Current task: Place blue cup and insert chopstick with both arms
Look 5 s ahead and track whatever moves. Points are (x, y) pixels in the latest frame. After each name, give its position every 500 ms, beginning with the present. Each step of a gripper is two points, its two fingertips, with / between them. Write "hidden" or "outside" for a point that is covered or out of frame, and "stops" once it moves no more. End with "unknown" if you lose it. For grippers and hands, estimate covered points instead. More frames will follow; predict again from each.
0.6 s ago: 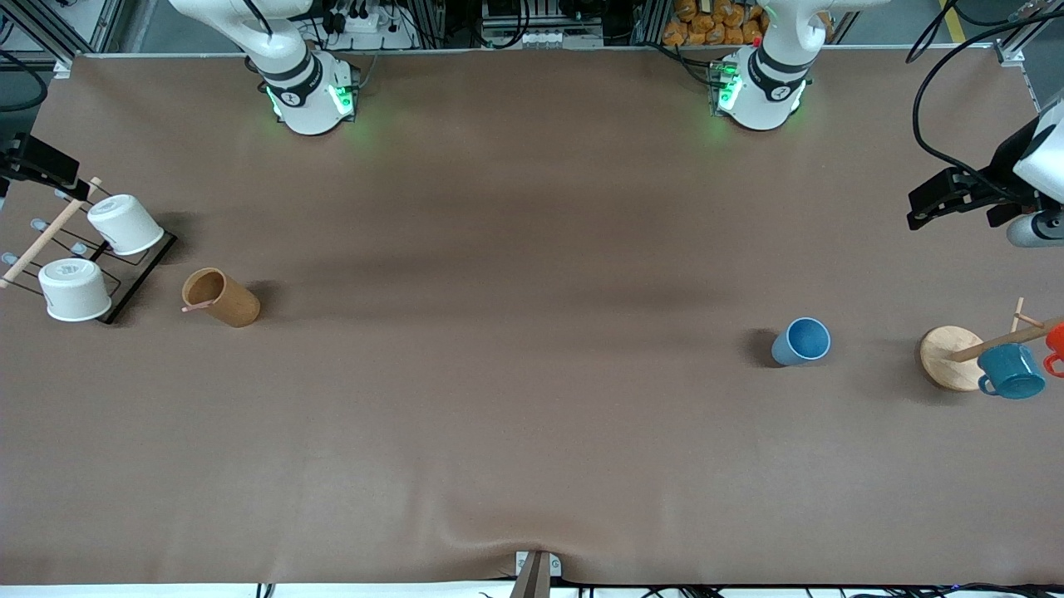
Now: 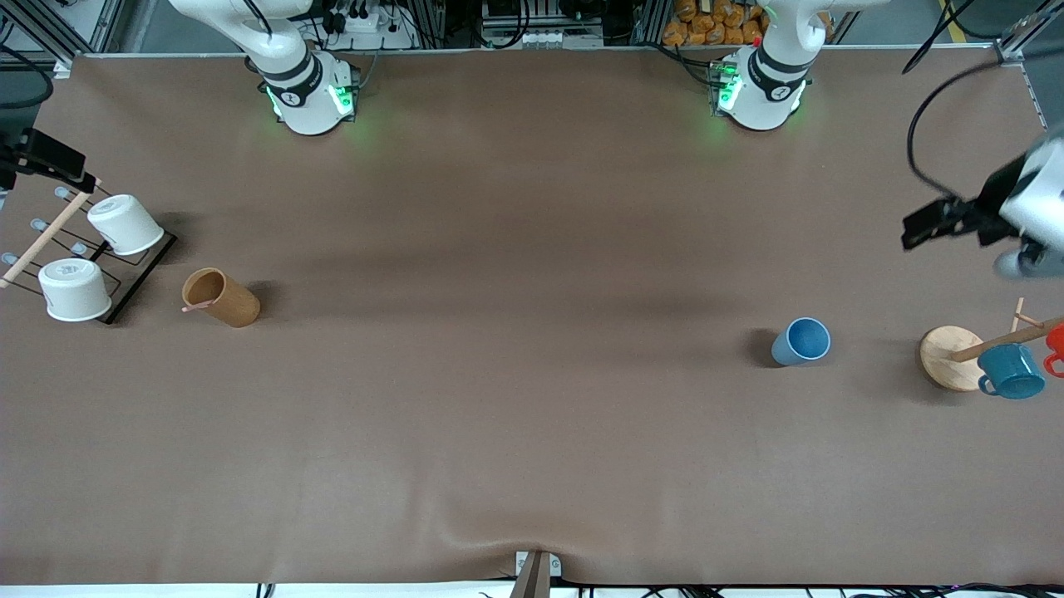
blue cup: (801, 342) (801, 342) (801, 342) (801, 342) (800, 342) (769, 342) (699, 331) (629, 314) (579, 300) (537, 289) (535, 286)
pink chopstick: (211, 304) (211, 304) (211, 304) (211, 304) (211, 304) (211, 304) (211, 304) (206, 297) (196, 282) (184, 269) (205, 281)
robot's left gripper: (907, 244)/(977, 239) (847, 323)/(904, 319) (829, 335)/(874, 330) (815, 334)/(852, 330) (813, 341)/(833, 339) (800, 343)/(803, 343) (719, 334)/(722, 334) (620, 300)/(623, 300) (566, 285)/(568, 284) (551, 278)/(556, 277) (541, 290)/(576, 279)
robot's right gripper: (16, 183)/(90, 186) (33, 202)/(99, 206) (88, 253)/(145, 256) (130, 285)/(184, 286) (146, 301)/(197, 302) (160, 304)/(210, 305) (169, 305)/(212, 305) (189, 305)/(195, 305) (184, 300)/(189, 300) (144, 268)/(151, 268) (155, 277)/(162, 276)

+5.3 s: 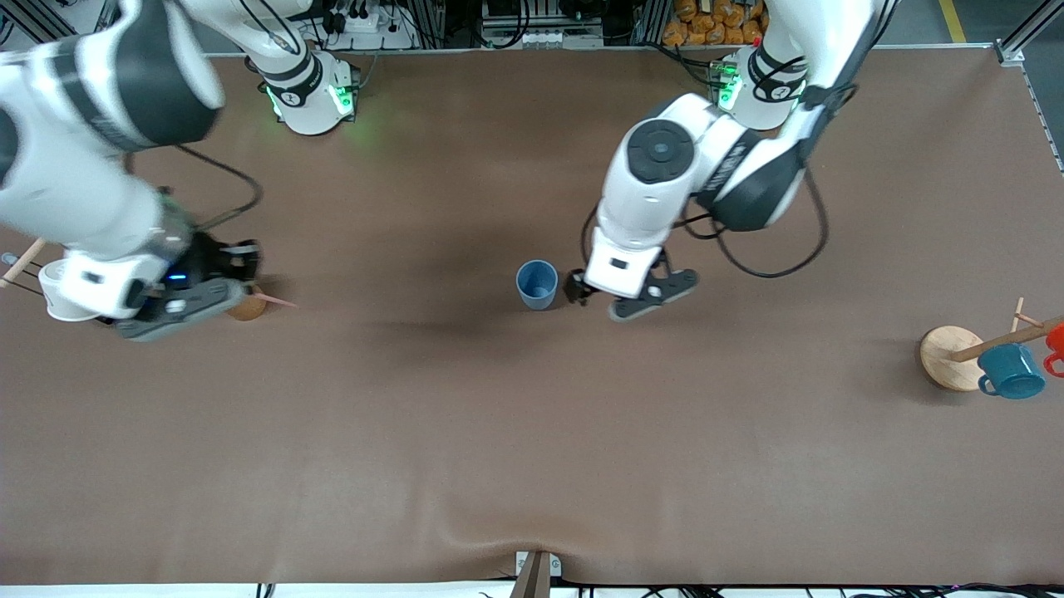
pink chopstick: (271, 299) (396, 299) (476, 295) (520, 280) (529, 276) (532, 279) (535, 282) (537, 291) stops
robot's left gripper: (581, 300)/(628, 279) (672, 301)/(722, 273) (779, 281)/(838, 261) (865, 247)/(930, 240) (890, 217)/(956, 214) (885, 204)/(952, 201) (895, 201)/(965, 196) (896, 203)/(966, 198) (893, 216)/(963, 212) (878, 218)/(948, 215) (884, 218)/(954, 216)
robot's right gripper: (243, 292)/(249, 289) (394, 289)/(399, 285) (488, 284)/(493, 280) (512, 267)/(517, 264) (521, 246)/(526, 243) (532, 243)/(538, 240) (532, 266)/(537, 263) (527, 273)/(532, 270) (513, 273)/(547, 253) (398, 266)/(457, 247) (219, 318)/(286, 311)

